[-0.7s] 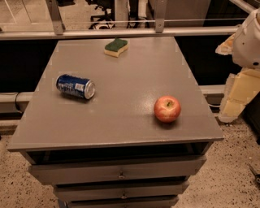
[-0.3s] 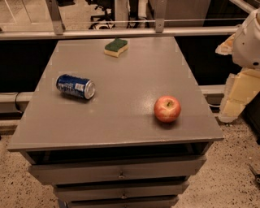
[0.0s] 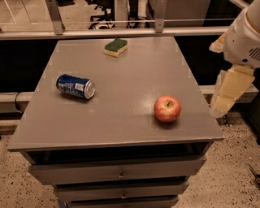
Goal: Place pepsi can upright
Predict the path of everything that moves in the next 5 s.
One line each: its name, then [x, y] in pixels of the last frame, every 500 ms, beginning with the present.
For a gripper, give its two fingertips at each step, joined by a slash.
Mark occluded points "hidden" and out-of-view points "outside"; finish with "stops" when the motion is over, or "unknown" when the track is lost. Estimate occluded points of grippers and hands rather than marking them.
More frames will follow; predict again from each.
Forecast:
blue pepsi can: [76, 87] [76, 87] [76, 87] [76, 87] [76, 87] [76, 87] [76, 87] [76, 87] [76, 87] [76, 83] [77, 72]
gripper with yellow fingers: [216, 115]/[211, 48] [176, 106]/[181, 45] [162, 103]/[169, 43] [136, 92]/[148, 39] [103, 82]/[119, 36] [73, 77]/[91, 37] [53, 82]/[73, 45] [52, 90]/[73, 54] [55, 100]/[73, 67] [58, 100]/[74, 71] [61, 85]/[73, 62]

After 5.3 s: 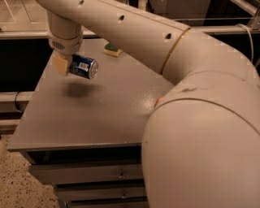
blue pepsi can: [78, 65] [82, 58] [84, 53] [89, 52] [94, 51] [109, 51] [121, 53] [128, 54] [133, 57] [136, 62] [139, 66]
gripper with yellow fingers: [63, 75]/[73, 56] [66, 66]/[74, 47] [66, 58]/[74, 40] [71, 56]/[80, 38] [77, 54]/[85, 36] [94, 52]/[101, 34] [107, 52]/[113, 35] [116, 54]/[122, 37] [123, 56]/[129, 40] [127, 59]/[132, 45] [133, 64]/[139, 47]

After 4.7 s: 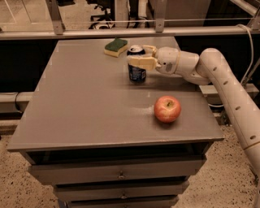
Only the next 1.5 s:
blue pepsi can: [136, 64] [141, 66] [145, 68] [147, 69]
gripper with yellow fingers: [128, 61]/[133, 47] [135, 66]/[141, 47] [143, 72]/[149, 47] [148, 76]/[155, 47]

